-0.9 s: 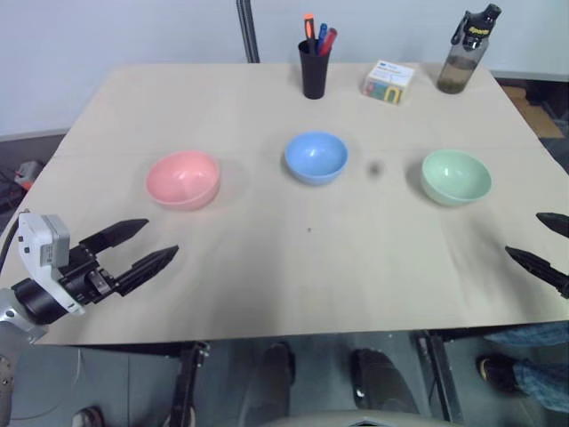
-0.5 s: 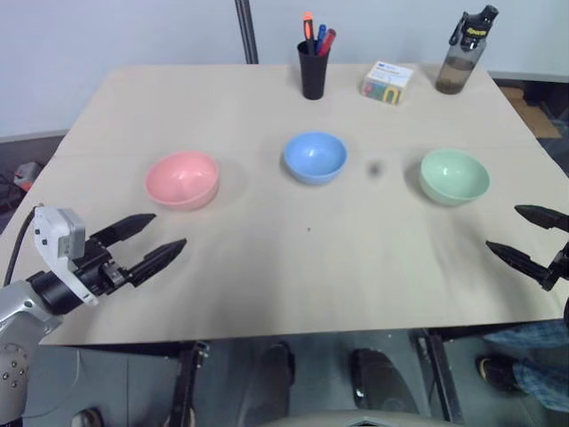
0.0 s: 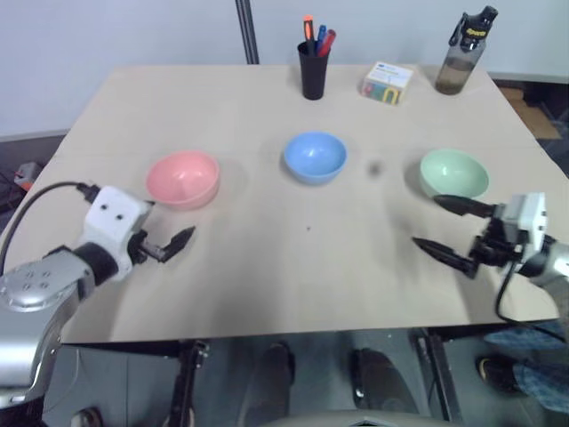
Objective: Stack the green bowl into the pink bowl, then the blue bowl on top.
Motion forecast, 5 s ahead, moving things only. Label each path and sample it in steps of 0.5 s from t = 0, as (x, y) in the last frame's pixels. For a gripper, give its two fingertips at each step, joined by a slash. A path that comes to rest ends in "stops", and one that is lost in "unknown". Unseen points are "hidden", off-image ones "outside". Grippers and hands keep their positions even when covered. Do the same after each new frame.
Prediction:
pink bowl: (183, 180) (181, 180) (182, 178) (274, 196) (309, 203) (312, 204) (308, 204) (308, 205) (304, 205) (298, 205) (291, 206)
green bowl: (454, 177) (452, 176) (451, 176) (451, 176) (448, 175) (449, 175) (441, 172) (329, 182) (302, 197) (297, 201) (291, 202)
blue bowl: (316, 157) (314, 157) (313, 157) (313, 157) (313, 157) (313, 157) (309, 156) (308, 156) (305, 154) (300, 153) (295, 152)
left gripper: (155, 203)/(196, 227) (173, 189)/(202, 217) (190, 187)/(210, 211) (279, 215)/(284, 228) (305, 210)/(308, 247) (270, 195)/(285, 241) (259, 190)/(279, 236) (237, 212)/(261, 251) (224, 214)/(251, 249) (197, 215)/(231, 245) (165, 218)/(207, 240)
right gripper: (433, 198)/(412, 238) (372, 202)/(357, 247) (351, 205)/(339, 252) (383, 214)/(366, 257) (424, 217)/(400, 257) (434, 184)/(407, 206) (424, 180)/(409, 191) (323, 197)/(311, 210) (309, 176)/(298, 212) (309, 160)/(306, 197) (305, 148)/(314, 179)

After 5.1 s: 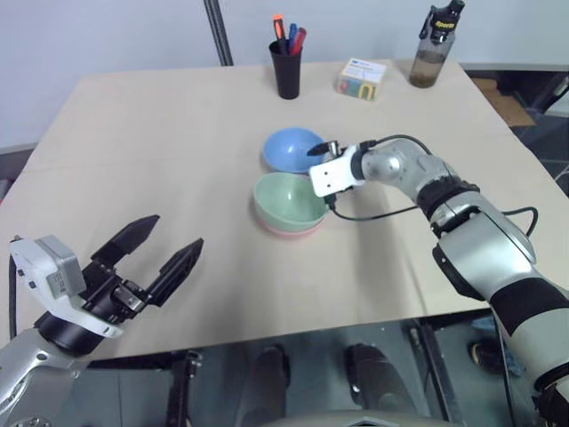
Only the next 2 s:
blue bowl: (293, 152) (305, 141) (303, 168) (298, 192) (300, 193)
left gripper: (160, 215)/(203, 238) (156, 213)/(204, 237) (167, 207)/(208, 232) (184, 217)/(220, 246) (186, 232)/(218, 263)
right gripper: (307, 154)/(313, 174) (317, 167)/(314, 173) (324, 184)/(326, 197) (346, 165)/(344, 209) (429, 200)/(413, 236)

